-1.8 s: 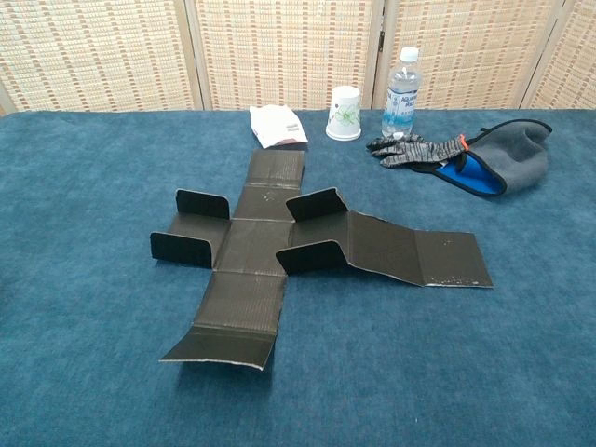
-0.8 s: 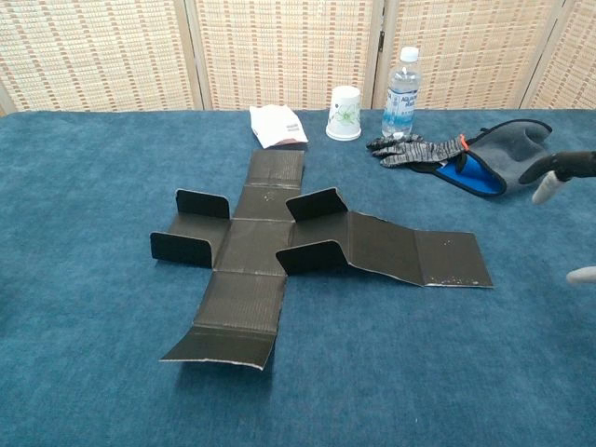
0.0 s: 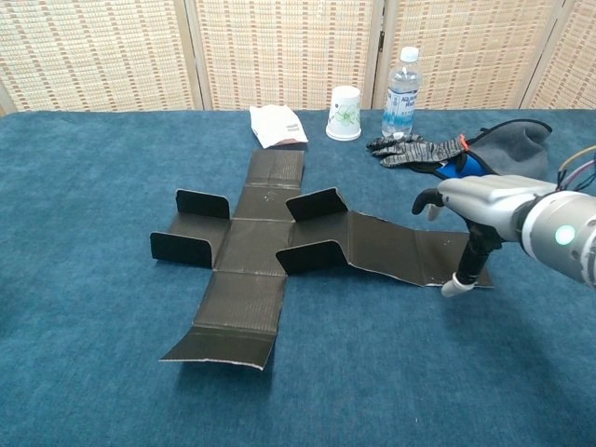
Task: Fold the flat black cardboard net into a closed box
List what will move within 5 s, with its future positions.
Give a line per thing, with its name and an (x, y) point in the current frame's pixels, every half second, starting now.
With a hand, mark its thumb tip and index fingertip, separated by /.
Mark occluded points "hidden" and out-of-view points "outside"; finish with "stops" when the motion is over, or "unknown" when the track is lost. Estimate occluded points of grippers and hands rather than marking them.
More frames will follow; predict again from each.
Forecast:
black cardboard box net: (289, 255) (289, 255) (289, 255) (285, 254) (281, 256) (285, 269) (288, 272) (292, 269) (293, 268) (292, 273) (294, 282)
left robot hand: outside outside outside outside outside (65, 243)/(117, 148) (122, 278)/(181, 195) (149, 281)/(207, 194) (171, 278)/(221, 180) (200, 272)/(235, 169) (217, 284)/(243, 181)
right robot hand: (443, 292)/(414, 212) (412, 286)/(393, 202) (386, 288)/(372, 205) (375, 284)/(364, 208) (368, 280)/(355, 210) (374, 276)/(346, 207) (379, 279)/(350, 210) (381, 280)/(352, 210) (377, 280)/(349, 207) (364, 272)/(327, 200) (352, 260)/(289, 199)

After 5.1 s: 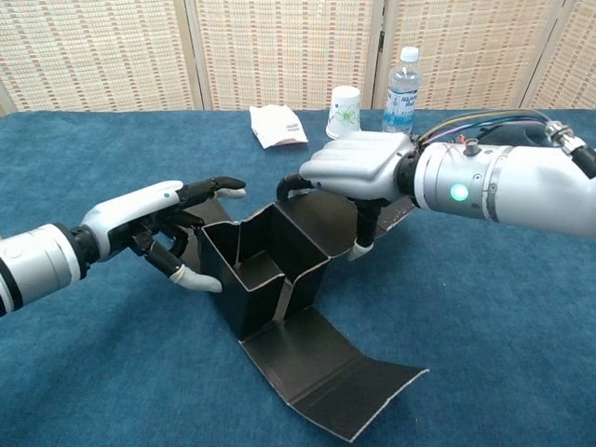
black cardboard box net: (294, 284) (294, 286) (294, 284) (292, 281) (291, 279) (287, 264) (246, 236) (206, 173) (211, 148) (229, 163) (232, 183)
left robot hand: (220, 288)/(244, 184) (220, 302)/(246, 204) (223, 308)/(250, 221) (225, 310)/(243, 226) (231, 312)/(247, 232) (227, 305)/(240, 229) (190, 262)/(198, 200) (153, 189)/(161, 155) (166, 160)/(172, 137) (187, 169)/(196, 145) (200, 195)/(206, 156)
right robot hand: (349, 258)/(281, 199) (348, 247)/(265, 203) (343, 237)/(250, 200) (339, 235)/(245, 198) (344, 232)/(250, 197) (335, 209)/(240, 131) (390, 172)/(329, 51) (443, 194)/(403, 57) (388, 215)/(365, 78) (333, 218)/(318, 62) (291, 191)/(271, 36)

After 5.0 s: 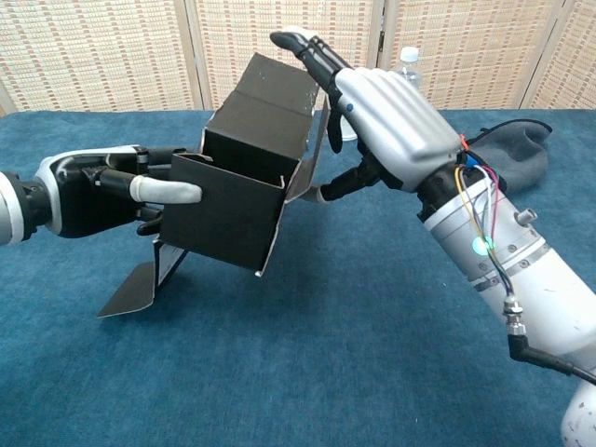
black cardboard box net: (232, 183) (237, 189) (228, 196) (226, 202) (223, 206) (216, 196) (217, 202) (217, 211) (214, 232) (201, 246) (193, 242)
left robot hand: (200, 195)/(206, 156) (206, 200)/(212, 158) (204, 206)/(210, 162) (203, 208)/(209, 164) (204, 212)/(210, 168) (198, 207)/(206, 162) (200, 206)/(210, 160) (204, 212)/(215, 164) (207, 244)/(219, 191) (193, 271)/(213, 207) (184, 289)/(205, 215)
right robot hand: (291, 191)/(271, 36) (278, 187)/(239, 30) (280, 182)/(255, 20) (288, 175)/(273, 18) (294, 168)/(277, 9) (265, 153)/(219, 97) (271, 171)/(228, 160) (277, 249)/(237, 192) (281, 278)/(241, 230) (273, 293)/(229, 251) (264, 294)/(220, 257)

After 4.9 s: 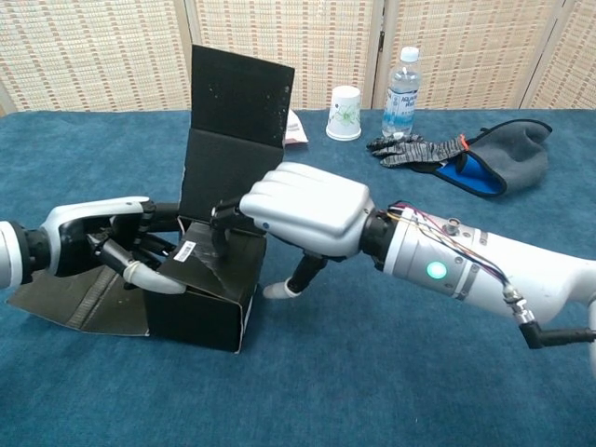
black cardboard box net: (194, 241) (190, 245) (189, 245) (189, 250) (189, 264) (191, 276) (205, 275) (209, 275) (220, 258) (236, 255) (237, 250)
left robot hand: (184, 289)/(206, 214) (180, 291)/(201, 217) (174, 300)/(198, 221) (169, 310)/(199, 225) (166, 317)/(201, 227) (164, 321)/(203, 228) (162, 317)/(206, 226) (164, 309)/(209, 219) (172, 299)/(214, 205) (183, 298)/(217, 199) (169, 282)/(203, 181)
right robot hand: (264, 292)/(221, 255) (264, 298)/(215, 264) (261, 304)/(195, 264) (262, 314)/(186, 272) (267, 325)/(188, 286) (274, 336)/(195, 301) (273, 337)/(220, 314) (267, 315)/(236, 295) (279, 280)/(244, 264) (341, 255)/(250, 210) (366, 269)/(295, 168)

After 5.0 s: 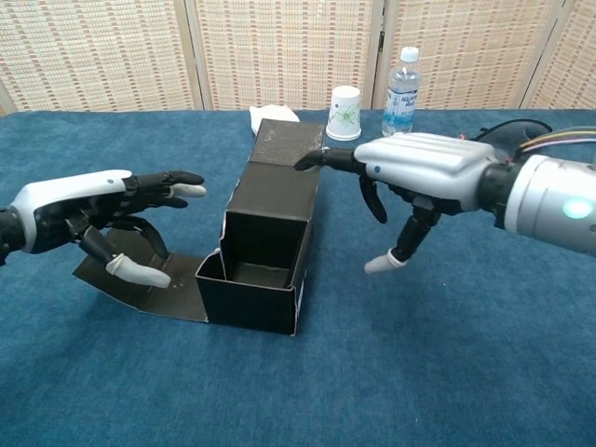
black cardboard box net: (237, 250) (237, 250) (237, 250) (236, 250) (229, 242) (272, 196) (278, 140) (272, 112) (254, 124) (249, 137) (249, 156)
left robot hand: (169, 282)/(203, 181) (157, 265)/(187, 164) (145, 248)/(170, 147) (130, 233)/(152, 133) (119, 221)/(140, 122) (94, 182)/(91, 84) (109, 172)/(88, 80) (134, 151)/(100, 69) (153, 122)/(119, 45) (146, 109)/(120, 14) (156, 108)/(161, 36)
right robot hand: (366, 269)/(295, 168) (349, 302)/(313, 203) (329, 327)/(322, 231) (297, 319)/(297, 227) (271, 304)/(284, 220) (297, 247)/(319, 183) (319, 180)/(337, 146) (325, 150)/(341, 132) (308, 174)/(325, 149) (298, 195)/(317, 158) (299, 210)/(314, 162)

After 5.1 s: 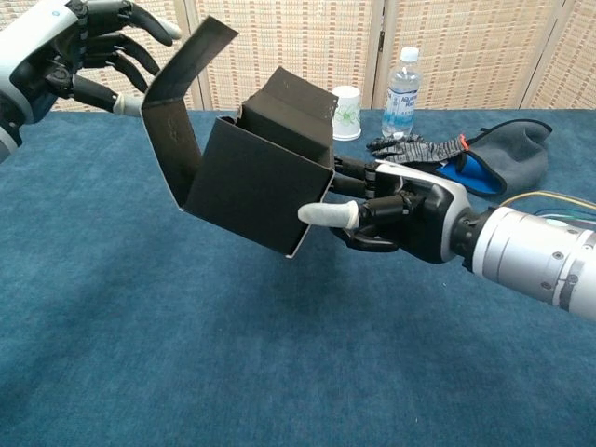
black cardboard box net: (250, 159) (249, 164) (256, 184) (259, 212) (261, 227) (264, 231) (268, 235) (272, 236) stops
left robot hand: (158, 108)/(171, 43) (155, 144)/(161, 76) (173, 168)/(180, 102) (188, 200)/(194, 147) (190, 217)/(195, 168) (195, 225)/(199, 178) (211, 240)/(213, 200) (221, 245)/(223, 218) (217, 243)/(234, 230) (209, 258)/(240, 240) (201, 270)/(245, 247)
right robot hand: (300, 213)/(314, 163) (299, 219)/(311, 165) (301, 237)/(308, 173) (299, 269)/(302, 197) (301, 286)/(302, 209) (304, 290)/(304, 212) (308, 297)/(305, 216) stops

